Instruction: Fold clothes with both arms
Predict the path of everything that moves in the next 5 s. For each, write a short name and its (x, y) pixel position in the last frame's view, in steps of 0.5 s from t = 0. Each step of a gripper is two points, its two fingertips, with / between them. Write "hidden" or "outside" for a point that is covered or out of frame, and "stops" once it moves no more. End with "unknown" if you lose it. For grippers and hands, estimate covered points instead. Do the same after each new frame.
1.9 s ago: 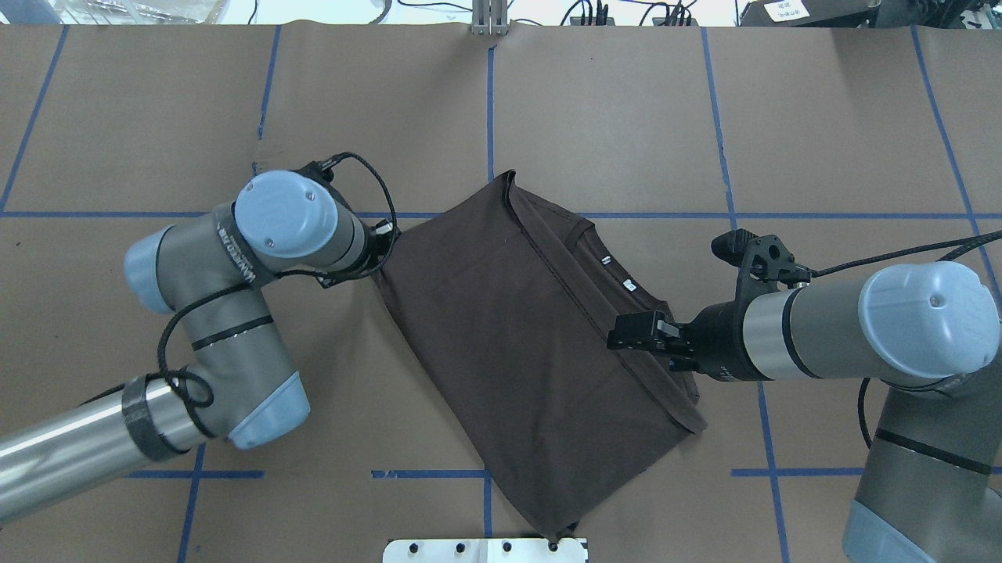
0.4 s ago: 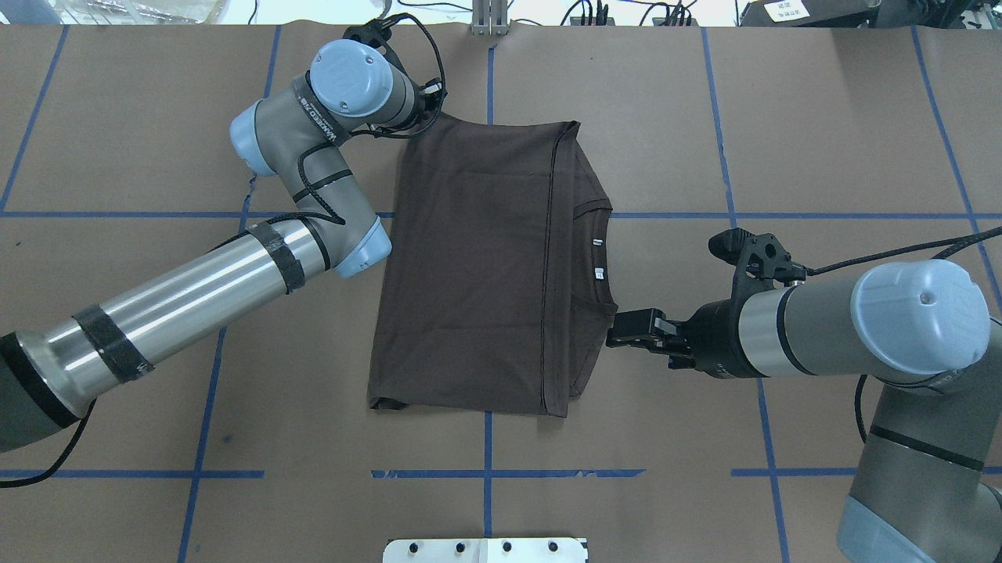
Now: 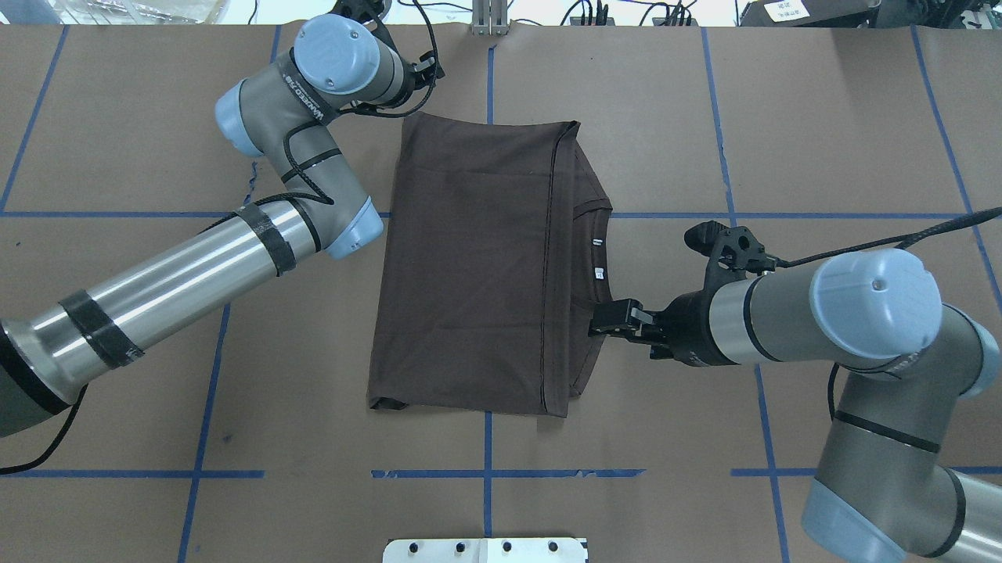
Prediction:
robot's left gripper: (395, 103)/(429, 86) (362, 124)/(416, 104) (331, 147)/(391, 127) (328, 150)/(389, 130) (328, 151)/(389, 131) (329, 152)/(390, 132) (330, 151)/(391, 131) (333, 152)/(394, 132) (334, 152)/(395, 132) (339, 201)/(397, 179) (357, 337)/(406, 305)
robot's right gripper: (593, 330)/(650, 350) (568, 328)/(629, 340) (531, 364)/(593, 365) (518, 394)/(578, 392) (531, 399)/(590, 397) (543, 401)/(602, 398) (551, 400)/(610, 396) (571, 383)/(631, 379) (615, 376)/(677, 372) (588, 349)/(653, 345) (555, 339)/(622, 337)

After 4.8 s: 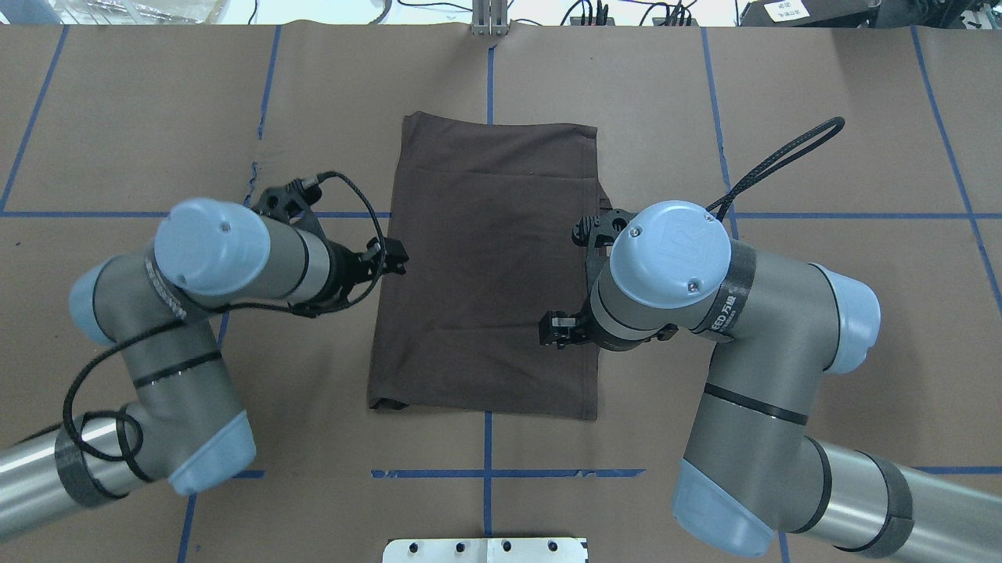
robot's left gripper: (349, 294)/(400, 264) (360, 377)/(408, 343) (359, 386)/(405, 354) (359, 393)/(405, 362) (361, 399)/(406, 369) (369, 395)/(401, 374) (389, 386)/(393, 382) stops
robot's right gripper: (563, 342)/(630, 339) (547, 333)/(615, 333) (550, 324)/(617, 325) (553, 320)/(620, 321) (553, 318)/(621, 320) (554, 316)/(622, 319) (557, 314)/(625, 317) (557, 315)/(625, 322) (537, 352)/(602, 377) (528, 373)/(580, 411) (537, 381)/(588, 417)

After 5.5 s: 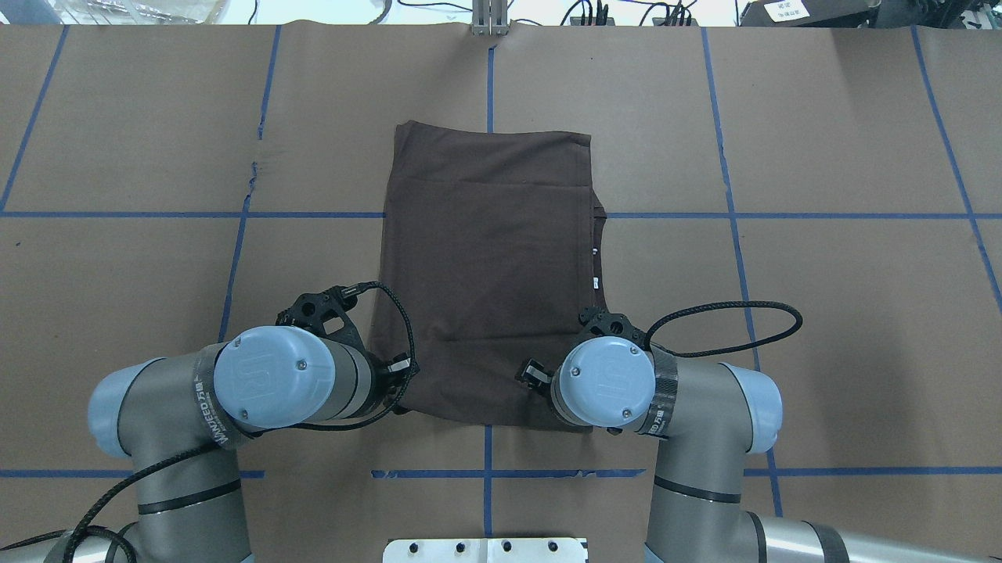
dark brown T-shirt: (488, 278) (488, 278) (488, 278) (488, 278) (488, 278) (488, 278) (488, 278) (488, 279) (488, 280) (477, 319) (471, 333)
robot's left gripper: (388, 386)/(390, 385) (388, 385)/(391, 384) (390, 384)/(392, 383) (390, 383)/(392, 382) (389, 382)/(392, 381) (389, 381)/(391, 380) (389, 379)/(391, 378) (389, 379)/(391, 378) (389, 384)/(391, 383) (400, 443)/(402, 442) (390, 450)/(392, 449)
robot's right gripper: (538, 385)/(590, 415) (542, 384)/(595, 413) (546, 378)/(599, 404) (546, 374)/(599, 399) (550, 377)/(591, 397) (549, 378)/(588, 396) (554, 378)/(575, 388) (560, 379)/(562, 380) (559, 379)/(561, 379) (576, 405)/(577, 406) (564, 397)/(565, 397)

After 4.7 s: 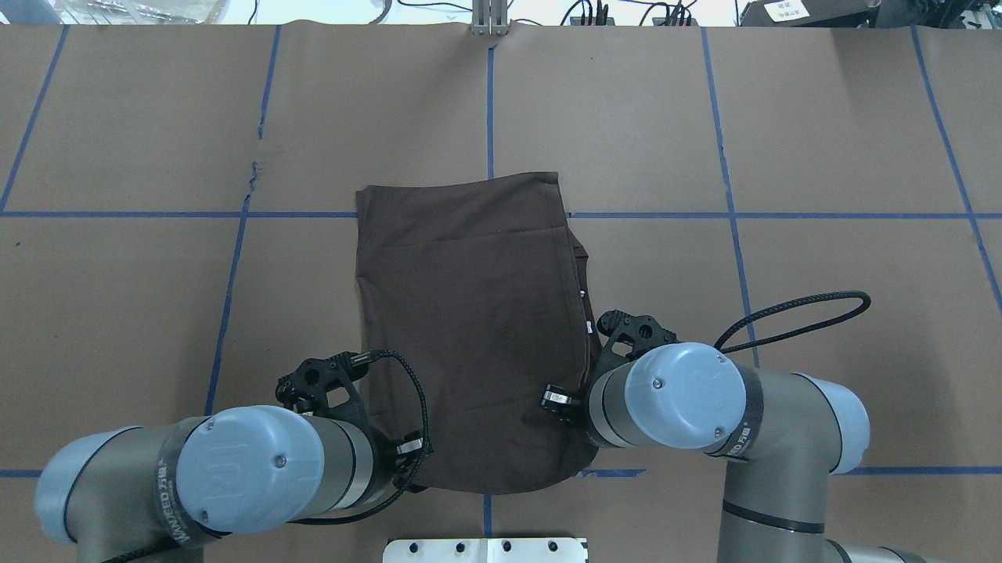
dark brown T-shirt: (474, 336) (469, 326) (466, 293) (463, 265) (461, 234) (464, 203) stops
robot's left gripper: (399, 460)/(402, 459) (381, 417)/(384, 416) (375, 308)/(377, 307) (376, 202)/(378, 201) (382, 170)/(384, 169) (364, 90)/(378, 84) (359, 64)/(407, 41) (270, 87)/(322, 71) (1, 62)/(70, 77) outside outside
robot's right gripper: (572, 417)/(573, 418) (562, 363)/(563, 363) (533, 274)/(535, 275) (534, 226)/(535, 226) (524, 193)/(526, 193) (565, 121)/(580, 130) (564, 94)/(609, 122) (655, 82)/(707, 104) (898, 126)/(955, 128) outside outside

